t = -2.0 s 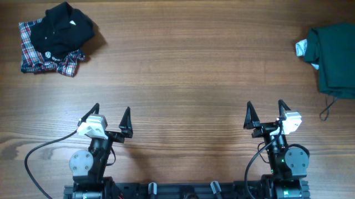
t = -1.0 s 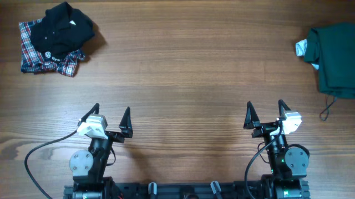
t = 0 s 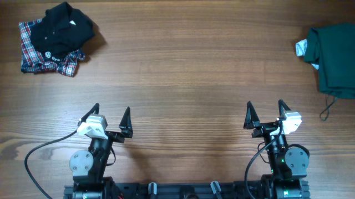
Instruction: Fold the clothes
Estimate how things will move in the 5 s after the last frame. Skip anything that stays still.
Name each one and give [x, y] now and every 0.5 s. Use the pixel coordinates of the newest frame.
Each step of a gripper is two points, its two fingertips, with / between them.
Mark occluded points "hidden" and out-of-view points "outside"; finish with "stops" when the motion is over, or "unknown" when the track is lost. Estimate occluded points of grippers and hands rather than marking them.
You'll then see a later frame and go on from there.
robot's right gripper: [250, 102]/[278, 100] [250, 102]/[278, 100] [258, 98]/[278, 96] [254, 91]/[283, 81] [300, 19]/[326, 28] [341, 45]/[351, 68] [351, 61]/[354, 86] [344, 68]/[347, 91] [343, 60]/[341, 84] [344, 60]/[340, 84] [347, 56]/[343, 81]

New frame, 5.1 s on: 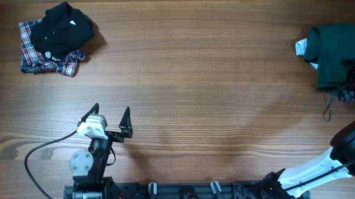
dark green shorts: [335, 57] [335, 58] [335, 58] [335, 58] [335, 58] [335, 58] [335, 57] [324, 58] [285, 58] [210, 48] [195, 54]
robot's right gripper: [344, 61]/[341, 86] [347, 61]/[344, 86] [351, 61]/[351, 86] [353, 60]/[354, 85] [349, 64]/[350, 89] [351, 73]/[352, 80] [352, 68]/[352, 68] outside outside outside [184, 9]/[184, 9]

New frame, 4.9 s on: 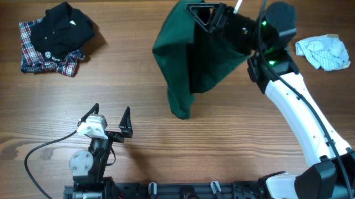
dark green shorts: [195, 54] [194, 53] [194, 52] [195, 50] [199, 47] [199, 48] [199, 48] [199, 48] [198, 49] [195, 55] [194, 57]
robot's left gripper: [99, 104]/[127, 107] [99, 99]/[129, 106] [138, 109]/[156, 131] [131, 73]/[152, 83] [177, 83]/[196, 92] [158, 73]/[182, 82] [160, 68]/[184, 78] [165, 69]/[188, 80] [174, 71]/[178, 72] [153, 64]/[179, 75] [164, 61]/[191, 78]
robot's right gripper: [186, 8]/[186, 9] [185, 8]/[185, 8] [187, 4]/[187, 4] [190, 1]/[190, 1] outside [197, 1]/[197, 1] [196, 3]/[196, 3] [196, 3]/[196, 3] [195, 6]/[195, 6] [199, 10]/[199, 10] [194, 17]/[194, 18]

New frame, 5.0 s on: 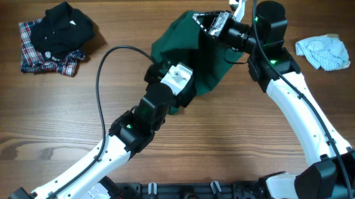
dark green shorts: [194, 57] [194, 57] [193, 59] [193, 59] [193, 61] [196, 65] [197, 68] stops
robot's left gripper: [164, 61]/[191, 78] [170, 54]/[198, 72] [174, 54]/[196, 68] [171, 50]/[182, 56] [176, 50]/[176, 50] [169, 47]/[169, 47] [161, 47]/[189, 61] [174, 53]/[198, 67] [189, 45]/[215, 49] [193, 47]/[218, 46] [194, 57]/[218, 52]
robot's right gripper: [194, 17]/[194, 18] [194, 20]/[194, 20] [189, 23]/[189, 24] [187, 25]/[187, 25] [183, 27]/[183, 27] [186, 19]/[192, 25] [196, 15]/[202, 23] [220, 7]/[225, 18] [254, 20]/[259, 38] [253, 24]/[259, 42] [253, 25]/[259, 44]

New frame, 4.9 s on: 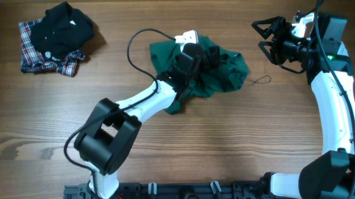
dark green shorts: [197, 69] [197, 69] [197, 69] [196, 67] [198, 66] [191, 65] [185, 61] [171, 62] [161, 62] stops
robot's left gripper: [194, 53]/[218, 49] [195, 58]/[218, 53] [207, 55]/[207, 55] [212, 30]/[212, 30] [200, 15]/[200, 15] [172, 7]/[172, 7] [166, 7]/[167, 7] [151, 4]/[151, 4] [148, 4]/[148, 4] [140, 6]/[140, 6] [141, 7]/[141, 7]
robot's right gripper: [253, 25]/[259, 44] [253, 26]/[259, 44] [253, 27]/[259, 45] [256, 28]/[264, 48] [251, 40]/[262, 61] [245, 65]/[260, 80] [221, 67]/[239, 74] [223, 61]/[243, 69] [198, 63]/[212, 56] [192, 66]/[191, 52] [187, 68]/[183, 59]

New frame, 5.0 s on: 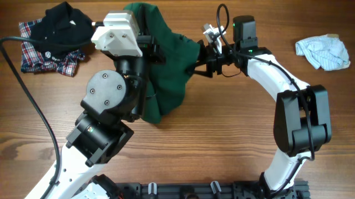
dark green shorts: [159, 62] [168, 55] [183, 53] [191, 47] [203, 42] [217, 46] [226, 52] [226, 56] [226, 80] [201, 73] [195, 68]
robot's left gripper: [141, 7]/[141, 7] [146, 9]/[146, 9] [159, 11]/[160, 11] [164, 13]/[164, 13] [169, 10]/[169, 10] [187, 4]/[187, 4] [197, 4]/[197, 4] [174, 12]/[174, 12] [186, 49]/[186, 49] [149, 25]/[150, 25] [144, 16]/[145, 16]
robot's right gripper: [187, 68]/[183, 59] [195, 42]/[195, 42] [219, 29]/[219, 29] outside outside [290, 10]/[290, 10] [281, 37]/[281, 37] [283, 33]/[284, 33] [283, 48]/[283, 48] [256, 26]/[257, 26] [233, 18]/[233, 18]

